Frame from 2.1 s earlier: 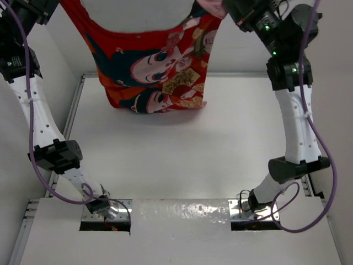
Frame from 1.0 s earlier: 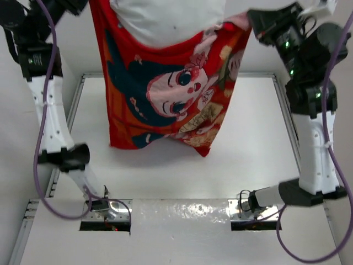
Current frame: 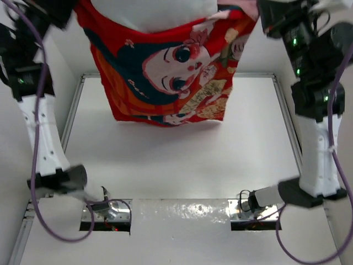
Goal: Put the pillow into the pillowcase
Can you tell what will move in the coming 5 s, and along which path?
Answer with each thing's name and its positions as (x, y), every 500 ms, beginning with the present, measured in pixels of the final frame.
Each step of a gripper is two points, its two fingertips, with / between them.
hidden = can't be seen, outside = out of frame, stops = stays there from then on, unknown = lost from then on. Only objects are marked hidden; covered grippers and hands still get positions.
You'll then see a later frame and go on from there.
white pillow: (163, 44) (164, 54) (166, 49) (169, 46) (170, 54) (168, 60) (173, 71) (200, 97) (207, 104) (184, 103) (185, 104)
red printed pillowcase: (167, 67) (167, 83) (175, 77) (179, 69) (175, 78) (170, 79) (175, 84) (199, 102) (202, 103) (183, 105) (184, 106)
robot's left gripper: outside outside (85, 6)/(85, 7) outside (94, 16)/(94, 16) (84, 14)/(85, 14) outside (60, 0)/(60, 1) (114, 32)/(124, 43) (140, 35)/(149, 51) (162, 33)/(168, 44)
robot's right gripper: outside (265, 13)/(266, 13) (258, 27)/(258, 27) outside (249, 39)/(250, 39) (257, 16)/(257, 16) (267, 2)/(267, 2) outside (182, 6)/(183, 6) (156, 14)/(156, 14) (154, 14)/(155, 14)

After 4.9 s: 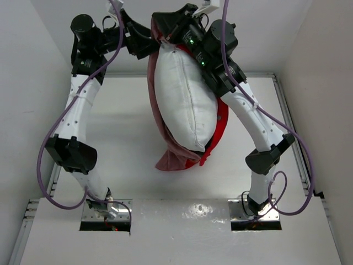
white pillow: (184, 104) (189, 106) (151, 86) (145, 83) (145, 83) (148, 75) (166, 62) (165, 94) (161, 112) (157, 94) hidden
red printed pillowcase: (184, 106) (186, 107) (162, 91) (158, 88) (157, 88) (155, 88) (169, 76) (168, 103) (164, 116) (158, 93) (156, 66)
robot's left gripper: (155, 32)/(162, 43) (163, 28)/(163, 29) (126, 4)/(127, 4) (123, 6)/(124, 6) (122, 5)/(123, 5) (117, 4)/(118, 4) outside outside (123, 34)/(123, 34) outside outside
robot's right gripper: (154, 14)/(155, 14) (157, 17)/(169, 17) (218, 47)/(244, 37) (144, 165)/(155, 141) (117, 136)/(140, 118) (152, 103)/(154, 102) outside (237, 11)/(239, 11) (176, 42)/(178, 41) (218, 0)/outside (241, 6)/(243, 5)

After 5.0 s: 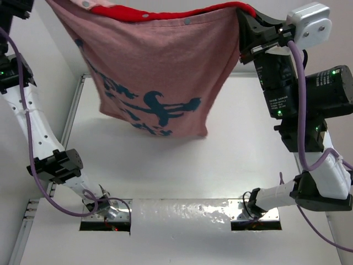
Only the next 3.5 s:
red printed pillowcase: (156, 65) (129, 91) (88, 110) (89, 111) (126, 119) (159, 130) (167, 130) (174, 130)
robot's left gripper: outside (27, 7)/(27, 6) (29, 21)/(30, 21) (31, 23)/(32, 22) (51, 29)/(55, 27) (80, 55)/(91, 51) (107, 128)/(117, 126) (116, 113)/(125, 113)
robot's right gripper: (242, 5)/(245, 4) (89, 95)/(92, 90) (130, 137)/(143, 116) (158, 121)/(171, 119) (182, 125)/(182, 125) (202, 117)/(221, 115) (207, 113)/(226, 112) (222, 115)/(238, 122)

